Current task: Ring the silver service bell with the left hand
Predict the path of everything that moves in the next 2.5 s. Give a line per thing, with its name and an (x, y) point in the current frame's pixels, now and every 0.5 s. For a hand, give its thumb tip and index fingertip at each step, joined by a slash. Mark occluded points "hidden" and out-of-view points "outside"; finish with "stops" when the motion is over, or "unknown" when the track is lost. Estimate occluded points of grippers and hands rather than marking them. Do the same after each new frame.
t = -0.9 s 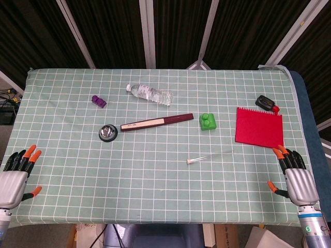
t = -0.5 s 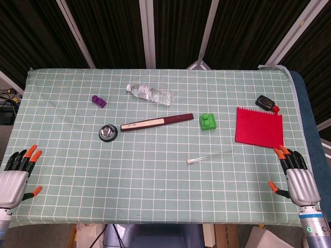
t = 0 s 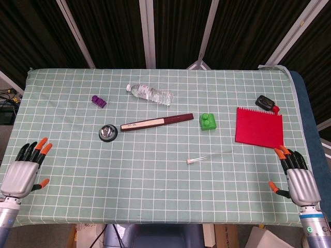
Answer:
left robot hand: (48, 180)/(51, 144) (80, 151)/(89, 128) (92, 150)/(101, 128) (99, 149)/(108, 126) (98, 145)/(106, 122) (85, 152)/(90, 118)

